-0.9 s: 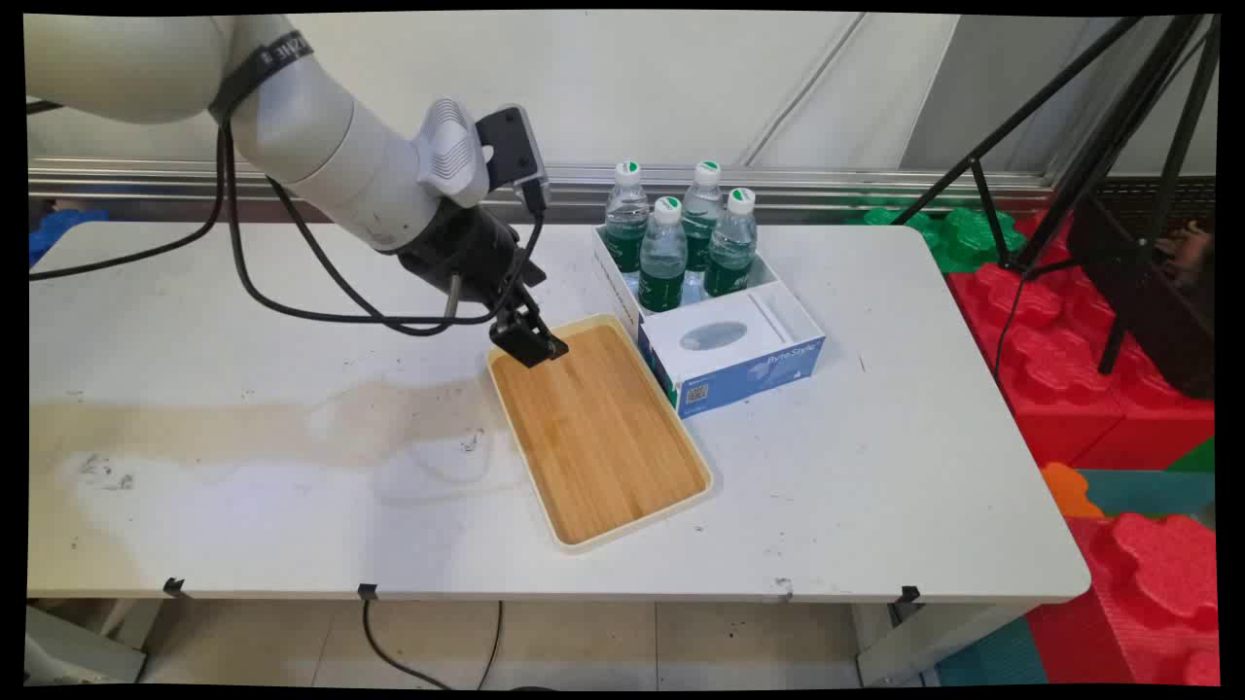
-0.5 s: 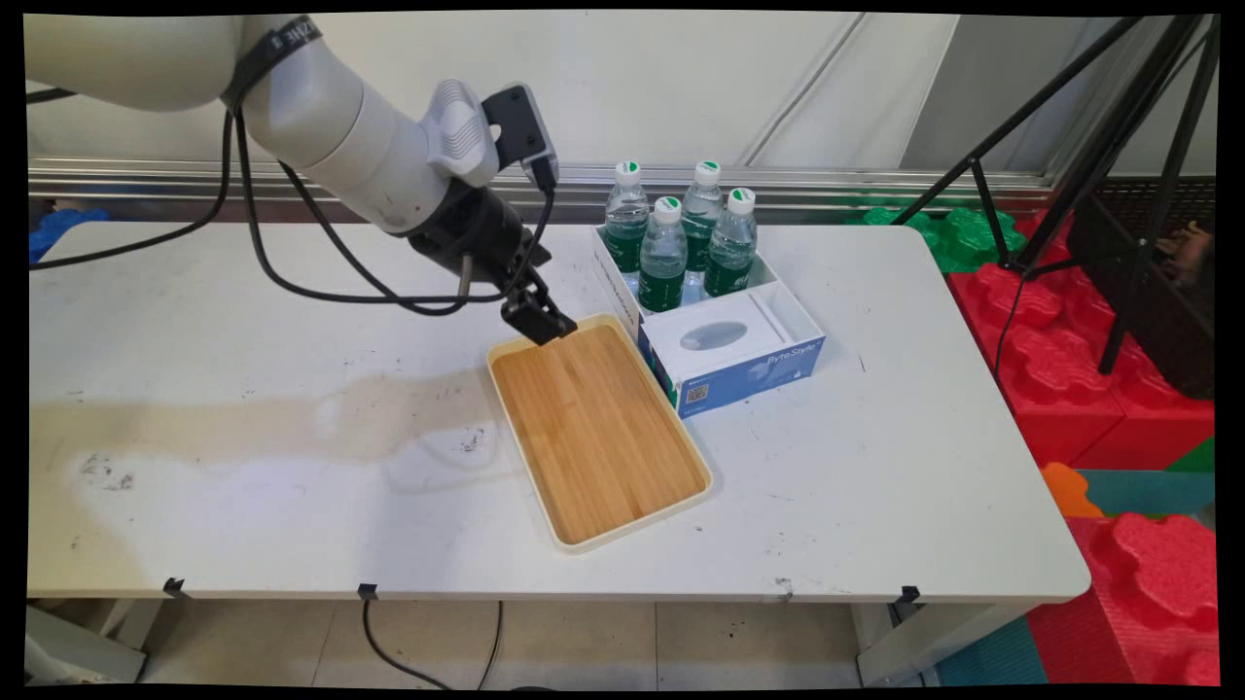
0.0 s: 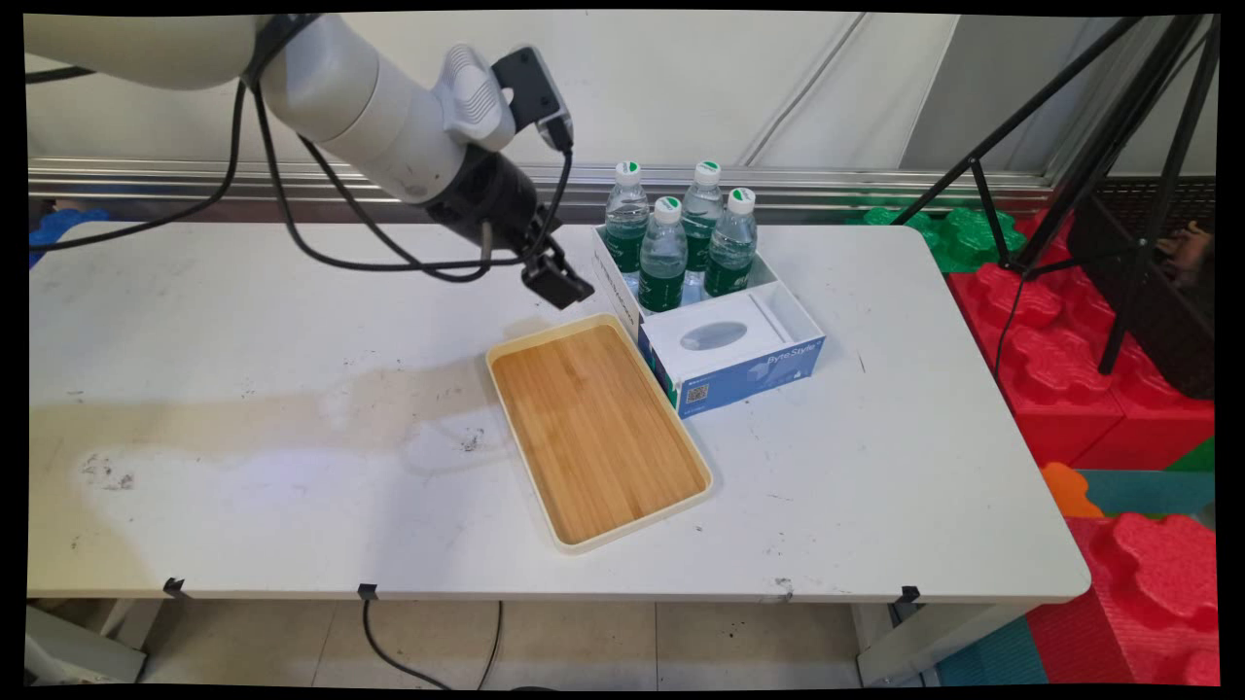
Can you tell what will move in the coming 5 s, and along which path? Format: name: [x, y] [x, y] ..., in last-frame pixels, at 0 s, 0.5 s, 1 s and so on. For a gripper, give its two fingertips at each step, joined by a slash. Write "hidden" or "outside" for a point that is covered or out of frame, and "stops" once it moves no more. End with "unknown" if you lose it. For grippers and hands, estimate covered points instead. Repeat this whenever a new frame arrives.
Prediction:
water bottle with green label: [661, 257] [661, 257] [661, 257] [661, 257] [663, 257] [664, 258] [663, 255] [656, 239] [644, 237] [634, 278] [635, 331]
black robot gripper: [562, 305]/[591, 292] [593, 276]/[613, 261] [625, 270]/[638, 256] [647, 267]/[656, 253] [658, 268]/[661, 251] [668, 269]/[666, 250] [673, 267]/[667, 245] [666, 241]/[660, 222] [655, 247]/[647, 226] [647, 295]/[640, 265] [649, 354]/[643, 316]

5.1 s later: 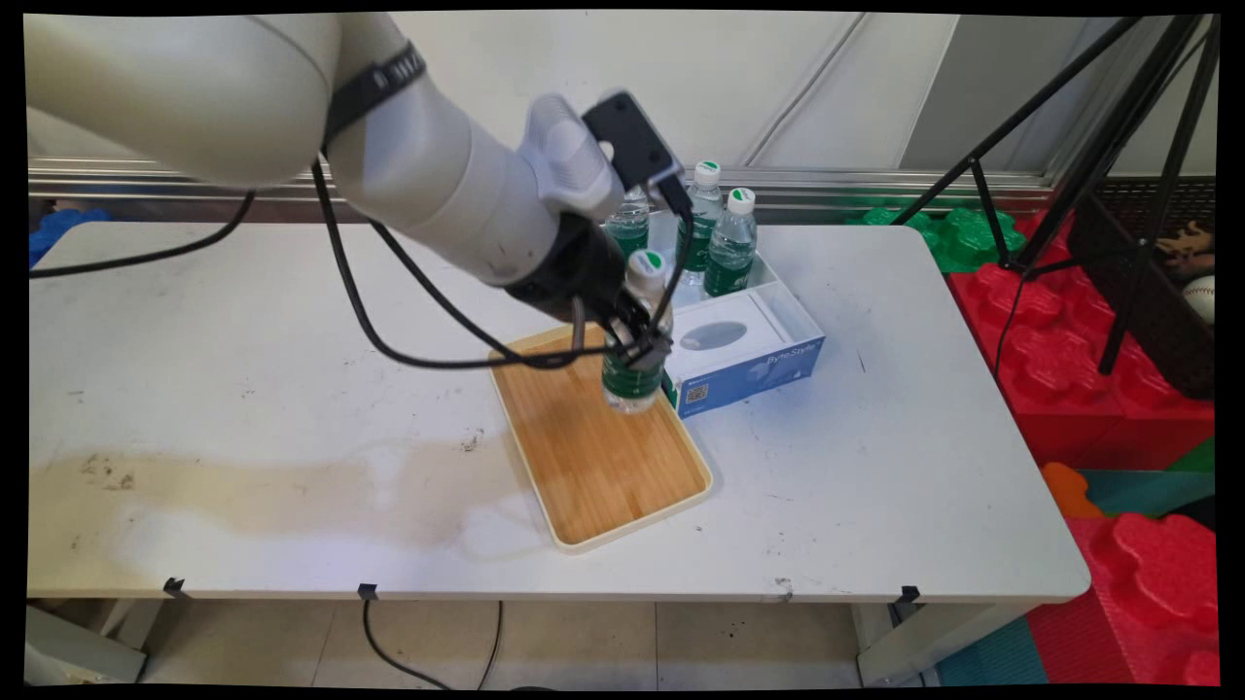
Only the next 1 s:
water bottle with green label: [636, 338] [652, 385] [661, 412]
black robot gripper: [650, 362]/[644, 323] [662, 408]/[658, 369] [671, 436]/[665, 397]

